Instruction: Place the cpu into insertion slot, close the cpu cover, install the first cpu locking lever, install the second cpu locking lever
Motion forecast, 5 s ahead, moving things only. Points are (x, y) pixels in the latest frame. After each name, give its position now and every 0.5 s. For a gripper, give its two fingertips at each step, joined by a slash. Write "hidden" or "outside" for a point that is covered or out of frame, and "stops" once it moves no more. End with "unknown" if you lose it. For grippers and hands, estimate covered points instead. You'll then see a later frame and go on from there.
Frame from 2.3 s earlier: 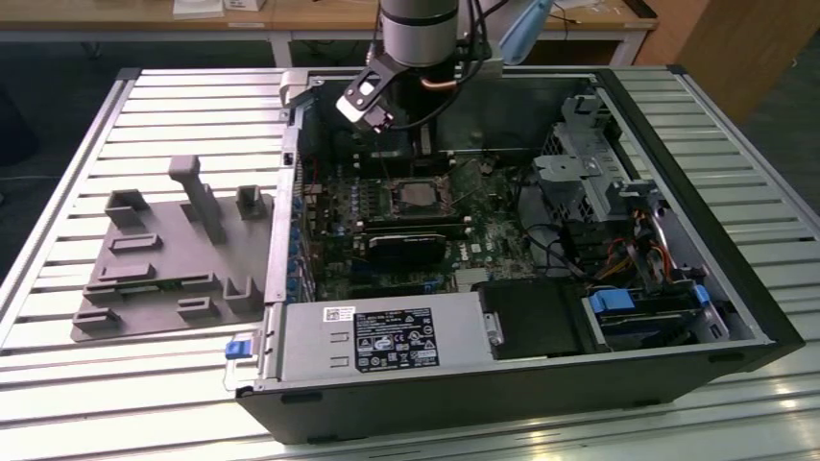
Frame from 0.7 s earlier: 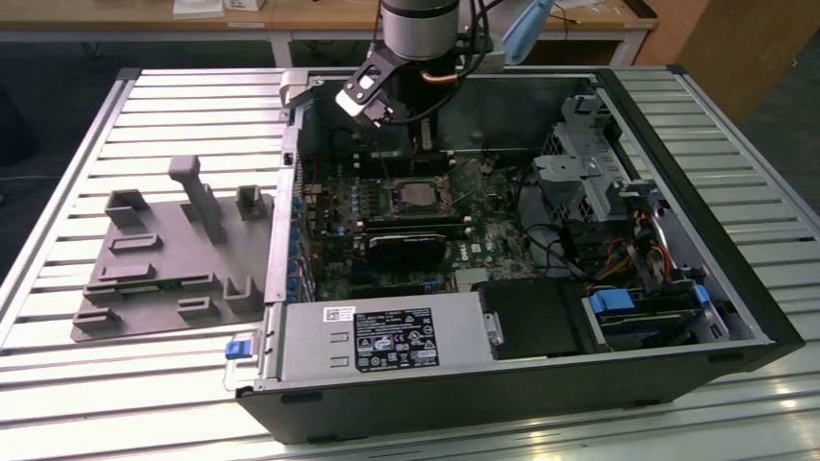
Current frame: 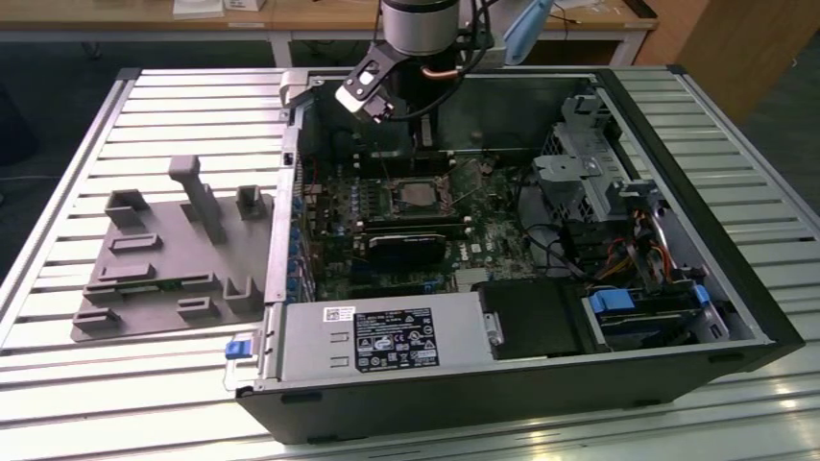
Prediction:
gripper: (422, 175)/(422, 175) (423, 175)/(423, 175) (430, 175)/(430, 175) (438, 174)/(438, 174) (448, 174)/(448, 174) (458, 173)/(458, 173) (467, 173)/(467, 173) (475, 172)/(475, 172) (483, 172)/(483, 172) (490, 171)/(490, 171) (493, 171)/(493, 171)

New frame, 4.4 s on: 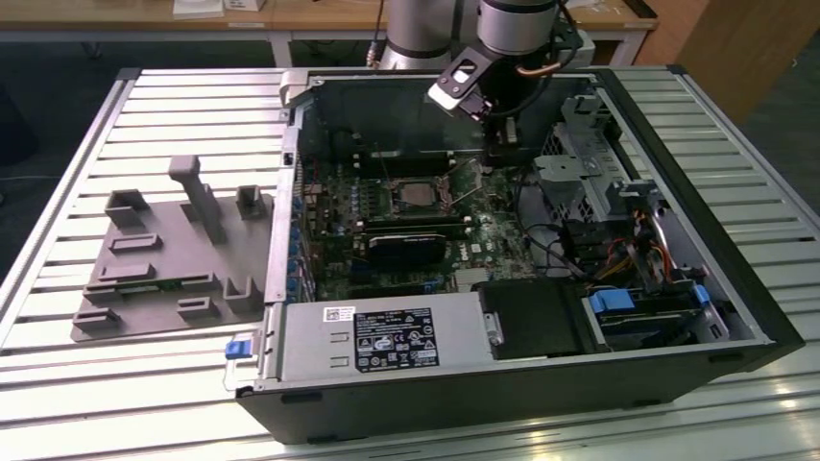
gripper: (489, 172)/(489, 171) (493, 171)/(493, 171) (493, 172)/(493, 172) (492, 176)/(492, 176) (491, 179)/(491, 179) (491, 181)/(491, 181) (490, 181)/(490, 181) (483, 182)/(483, 182) (475, 183)/(475, 183) stops

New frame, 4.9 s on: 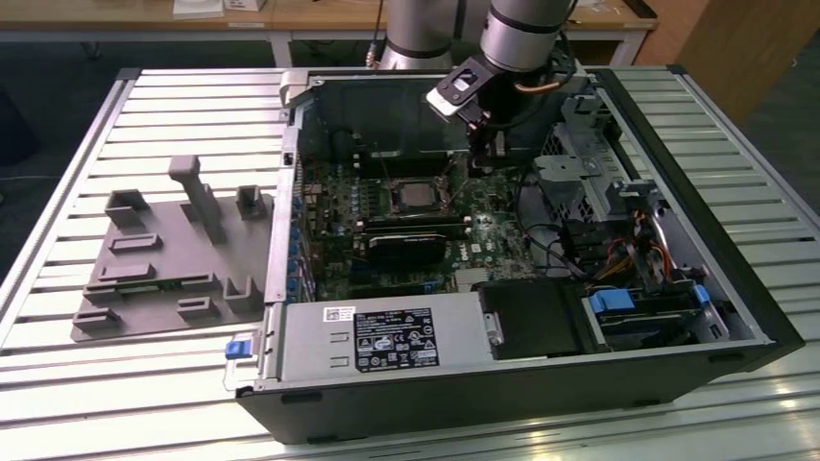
metal cpu locking lever: (460, 193) (455, 192) (451, 192) (446, 191) (444, 191) (440, 192) (437, 193) (434, 194) stops
gripper: (471, 183)/(471, 183) (458, 184)/(458, 184) (448, 184)/(448, 184) (443, 185)/(443, 184) (443, 185)/(443, 185) (435, 187)/(435, 187) (426, 189)/(426, 189) (418, 192)/(418, 192) stops

